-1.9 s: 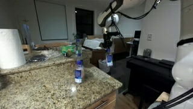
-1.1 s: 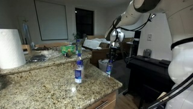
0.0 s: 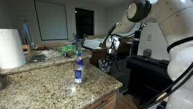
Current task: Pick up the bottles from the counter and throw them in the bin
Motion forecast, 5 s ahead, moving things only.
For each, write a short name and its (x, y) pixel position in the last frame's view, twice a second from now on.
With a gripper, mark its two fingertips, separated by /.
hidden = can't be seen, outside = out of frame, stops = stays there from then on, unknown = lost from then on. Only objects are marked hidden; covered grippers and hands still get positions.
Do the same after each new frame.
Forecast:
gripper: (106, 69)/(104, 68) (108, 69)/(105, 68) (108, 69)/(103, 68) (105, 62)/(98, 61) (93, 50)/(85, 49) (85, 42)/(77, 42) (82, 46)/(76, 48) (80, 55)/(73, 58) (77, 61)/(69, 65) (78, 62)/(71, 66) (79, 62)/(74, 66)

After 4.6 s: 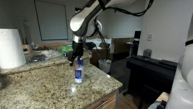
clear water bottle with blue cap and label: (79, 72) (79, 72) (80, 73) (81, 72) (80, 73) (80, 73) (80, 73) (81, 70) (94, 64) (110, 56) (108, 62)
gripper: (78, 62)/(71, 66) (79, 62)/(74, 66) (78, 64)/(76, 65) (78, 64)/(78, 64) (80, 62)/(76, 65) (81, 61)/(75, 65) (82, 64)/(79, 66) (82, 61)/(80, 63) (94, 52)/(92, 53) (112, 50)/(110, 50) (111, 59)/(109, 59)

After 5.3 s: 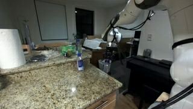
clear water bottle with blue cap and label: (80, 63) (80, 63) (80, 63) (80, 63) (80, 63) (80, 63) (80, 63) (80, 63) (80, 63) (80, 62) (83, 58)
gripper: (108, 63)/(105, 62) (109, 68)/(106, 67) (107, 71)/(104, 70) (108, 71)/(103, 70) (107, 67)/(99, 65) (95, 50)/(87, 49) (84, 47)/(75, 47) (83, 50)/(76, 52) (83, 54)/(78, 56) (81, 56)/(78, 57) (83, 53)/(80, 54)

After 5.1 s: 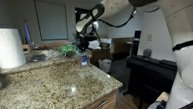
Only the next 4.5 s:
clear water bottle with blue cap and label: (84, 58) (100, 52) (112, 57) (112, 66) (107, 68) (106, 68) hidden hidden hidden hidden
gripper: (84, 52)/(82, 53) (102, 44)/(99, 45) (114, 51)/(112, 52) (114, 61)/(111, 61) (109, 68)/(106, 68) (106, 69)/(103, 69) (109, 74)/(106, 73) (109, 65)/(103, 65) (102, 50)/(95, 51) (100, 42)/(92, 44)

